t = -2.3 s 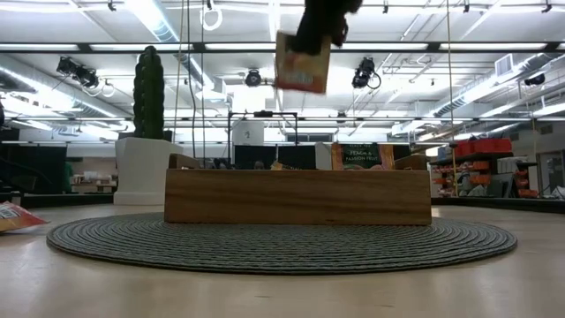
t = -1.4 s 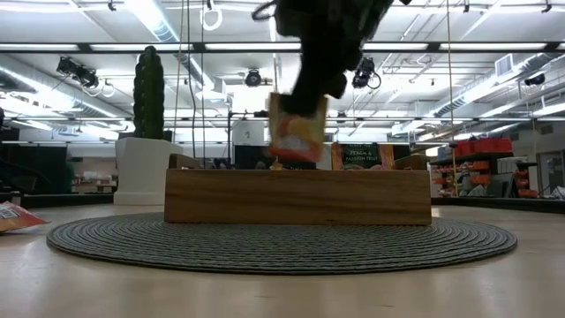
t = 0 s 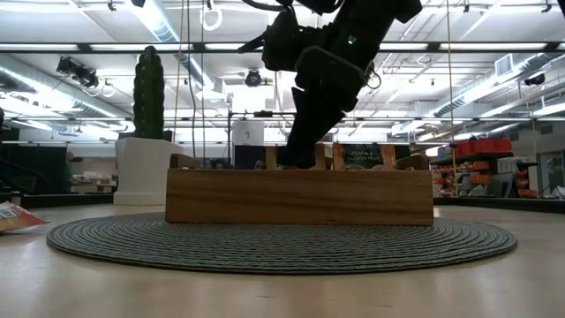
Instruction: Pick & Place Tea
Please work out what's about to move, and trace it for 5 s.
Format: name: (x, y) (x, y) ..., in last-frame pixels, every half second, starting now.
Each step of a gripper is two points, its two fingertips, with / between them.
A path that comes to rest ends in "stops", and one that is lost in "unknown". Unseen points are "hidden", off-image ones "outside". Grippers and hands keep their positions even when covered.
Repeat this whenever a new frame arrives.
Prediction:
yellow mango tea packet: (7, 217) (7, 217) (7, 217) (7, 217) (7, 217) (8, 218) (13, 218) (55, 163) (128, 71) (174, 43) (211, 21)
robot's left gripper: outside outside (131, 27)/(131, 6) (62, 90)/(65, 64) outside outside outside (21, 171)/(21, 170) (133, 56)/(133, 56) (186, 36)/(186, 36) (207, 26)/(207, 26)
robot's right gripper: (286, 161)/(287, 161) (282, 111)/(286, 115) (291, 48)/(297, 59) (300, 51)/(305, 61) (301, 51)/(305, 62) (296, 47)/(302, 59) (296, 47)/(302, 59) (294, 46)/(302, 59) (277, 9)/(287, 31) outside outside/(253, 0)

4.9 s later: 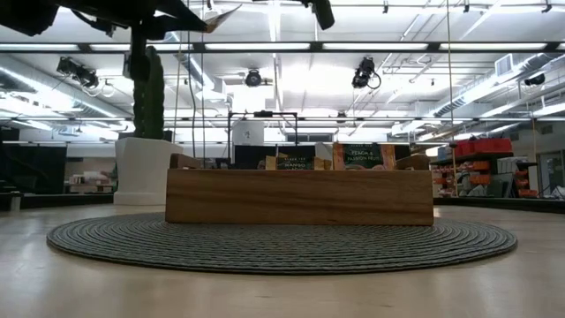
yellow mango tea packet: (210, 21) (214, 15) (217, 8) (233, 8) (269, 9) (305, 10) (303, 45) (298, 82) (298, 117) (298, 151) (301, 169)
robot's left gripper: (206, 27)/(206, 27) (208, 24)/(208, 24) (214, 13)/(214, 13) (217, 9)/(217, 3) outside outside (162, 20)/(162, 11) (159, 22)/(159, 13) (158, 26)/(158, 17) (158, 30)/(158, 21) (157, 31)/(157, 22)
robot's right gripper: outside outside/(249, 9) outside/(240, 12) outside outside outside (308, 22)/(308, 22) (311, 89)/(311, 89) (297, 99)/(297, 99) (302, 129)/(302, 129) (303, 154)/(302, 155)

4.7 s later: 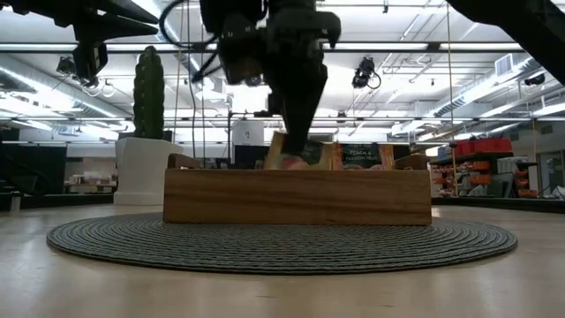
yellow mango tea packet: hidden hidden hidden hidden hidden hidden hidden hidden hidden (49, 94) (165, 21)
robot's left gripper: (157, 30)/(158, 22) (157, 31)/(157, 23) (148, 23)/(147, 14) outside outside outside outside outside outside (36, 146)/(36, 146) (202, 20)/(202, 20)
robot's right gripper: (300, 145)/(300, 145) (304, 153)/(303, 155) (281, 96)/(280, 107) (229, 17)/(238, 36) (234, 10)/(246, 31) (243, 6)/(257, 29) (246, 5)/(260, 28) (257, 18)/(270, 37) (267, 28)/(279, 43) (262, 18)/(274, 31) outside

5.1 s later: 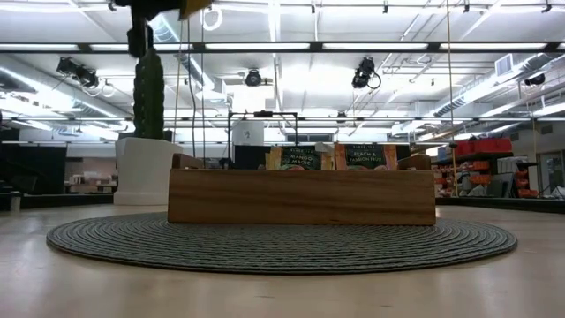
yellow mango tea packet: (194, 3) hidden hidden hidden hidden hidden hidden hidden hidden (311, 91) (322, 134)
robot's left gripper: (204, 5)/(204, 5) outside outside outside outside outside outside outside (190, 57)/(191, 53) (190, 61)/(191, 57) (187, 66)/(189, 62)
robot's right gripper: outside outside outside outside outside outside outside outside (334, 20)/(334, 20) (326, 78)/(326, 78) (329, 107)/(329, 107)

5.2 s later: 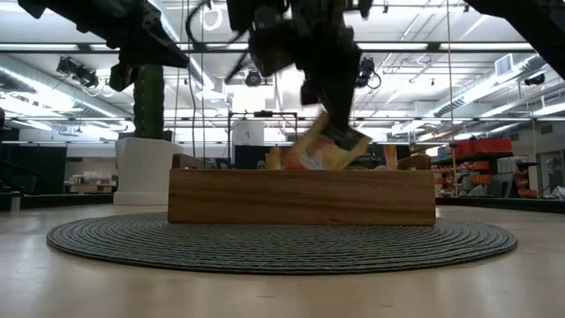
yellow mango tea packet: (326, 152) (321, 151) (311, 156) stops
robot's left gripper: (187, 66)/(188, 62) (186, 64)/(188, 60) (186, 64)/(188, 60) (186, 66)/(187, 62) (189, 74)/(191, 71) (194, 82)/(196, 78) (195, 89)/(196, 86) (212, 131)/(213, 129) (248, 152)/(247, 152) (239, 190)/(234, 195) (244, 194)/(238, 199)
robot's right gripper: (343, 125)/(343, 125) (338, 128)/(338, 128) (317, 120)/(314, 126) (261, 55)/(265, 67) (232, 10)/(233, 11) outside outside (332, 24)/(332, 24) (346, 45)/(346, 45) (351, 57)/(351, 58) (355, 66)/(355, 66)

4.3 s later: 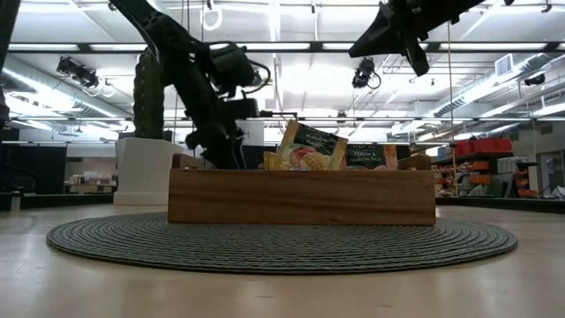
orange tea packet: hidden hidden hidden hidden (274, 157) (285, 119) (300, 76) (304, 61) (306, 60) (312, 61) (318, 61)
robot's left gripper: (245, 175)/(240, 179) (242, 194)/(236, 200) (247, 202)/(242, 206) (253, 192)/(253, 192) (256, 162)/(256, 162) (282, 81)/(282, 81) (292, 37)/(292, 37) (293, 28)/(293, 28) (293, 25)/(293, 25) (294, 40)/(293, 30) (302, 52)/(299, 31)
robot's right gripper: (349, 53)/(349, 53) (354, 64)/(354, 64) (357, 69)/(357, 69) (359, 72)/(359, 73) (357, 69)/(357, 70) (346, 47)/(349, 55) (336, 35)/(337, 47) (314, 42)/(314, 52) (314, 39)/(314, 40) (322, 43)/(322, 43) (338, 50)/(338, 50)

